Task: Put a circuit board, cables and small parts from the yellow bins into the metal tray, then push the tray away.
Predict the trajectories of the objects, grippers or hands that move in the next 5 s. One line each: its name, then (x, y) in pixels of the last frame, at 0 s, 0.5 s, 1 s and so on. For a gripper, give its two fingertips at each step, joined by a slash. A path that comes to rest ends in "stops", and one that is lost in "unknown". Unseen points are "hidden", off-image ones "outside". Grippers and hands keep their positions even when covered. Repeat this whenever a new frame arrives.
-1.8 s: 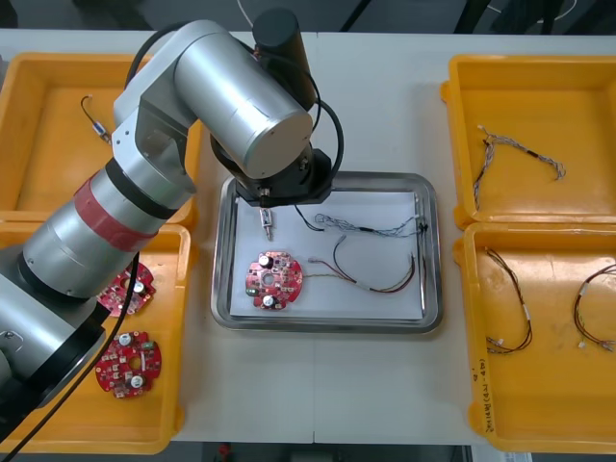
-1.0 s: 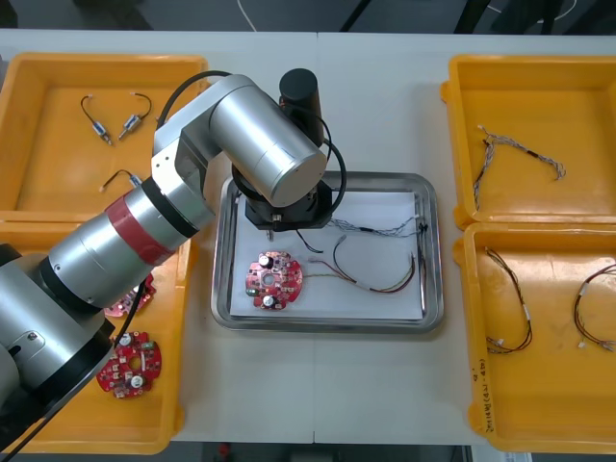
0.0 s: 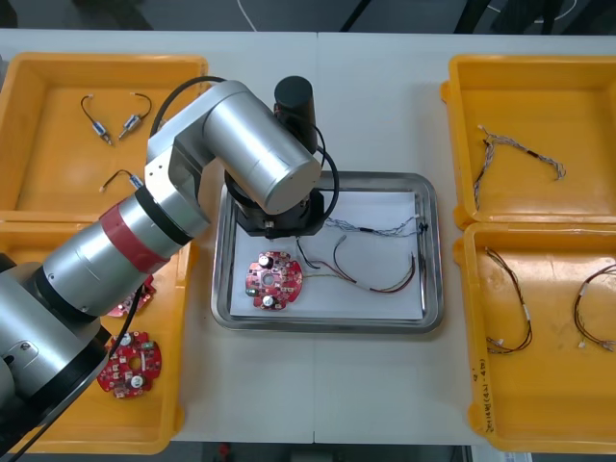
left gripper: (276, 218)/(312, 215) (217, 182)/(256, 173) (141, 141)/(183, 128) (88, 148)/(124, 133) (41, 167)/(71, 149) (13, 179)/(38, 159) outside outside outside outside outside
right gripper: outside outside outside outside outside (433, 296)/(417, 263) (394, 307)/(384, 271) (355, 318)/(352, 280) (332, 326)/(332, 289) (333, 331)/(334, 297) (335, 338)/(336, 305)

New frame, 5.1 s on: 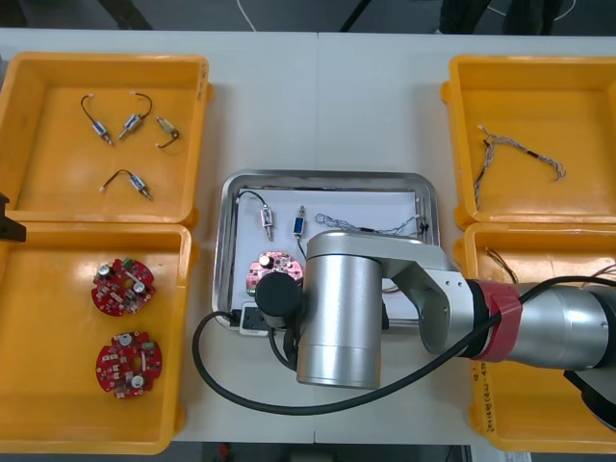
small blue solenoid with black wire: (301, 233) (301, 233) (301, 233) (302, 230) (305, 216) (306, 193) (307, 170) (309, 150) (310, 130) (313, 107) (318, 96)
metal tray with white liner: (327, 252) (327, 252) (327, 252) (327, 250) (328, 235) (332, 209) (333, 183) (336, 160) (338, 138) (340, 115) (338, 105)
round red circuit board: (274, 280) (274, 280) (274, 280) (275, 277) (276, 262) (280, 238) (282, 212) (284, 190) (286, 168) (288, 142) (292, 131)
small silver solenoid with black wire: (263, 214) (263, 214) (263, 214) (263, 211) (266, 196) (268, 176) (270, 154) (271, 135) (272, 115) (276, 92) (282, 80)
grey twisted cable: (371, 228) (371, 228) (371, 228) (371, 226) (372, 213) (372, 188) (372, 163) (372, 142) (372, 121) (373, 100) (377, 92)
multicoloured wire harness: (362, 274) (362, 274) (362, 274) (362, 272) (362, 258) (365, 231) (366, 204) (366, 182) (367, 159) (368, 136) (370, 127)
right gripper: (336, 339)/(337, 306) (338, 339)/(338, 311) (338, 336)/(338, 322) (338, 331)/(338, 323) (339, 315)/(339, 308) (344, 284)/(344, 276) (343, 253)/(343, 245) (340, 226)/(340, 219) (337, 200)/(337, 193) (330, 174)/(330, 167) (332, 167)/(332, 159)

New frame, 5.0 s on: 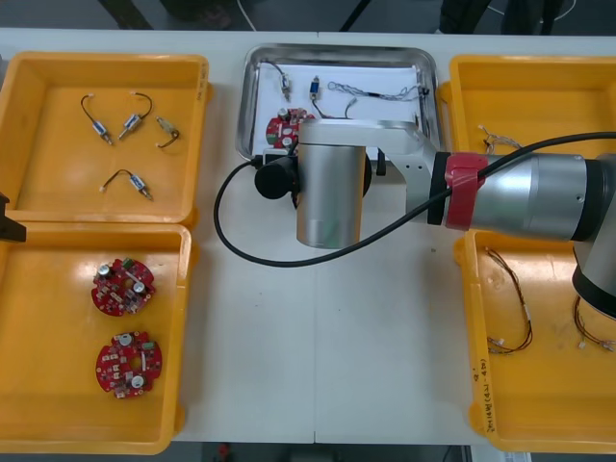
right gripper: (332, 167)/(332, 159) (332, 175)/(333, 155) (327, 172)/(330, 144) (322, 168)/(328, 137) (361, 171)/(363, 139) (411, 176)/(407, 144) (518, 193)/(515, 163) (591, 204)/(589, 177) outside outside outside

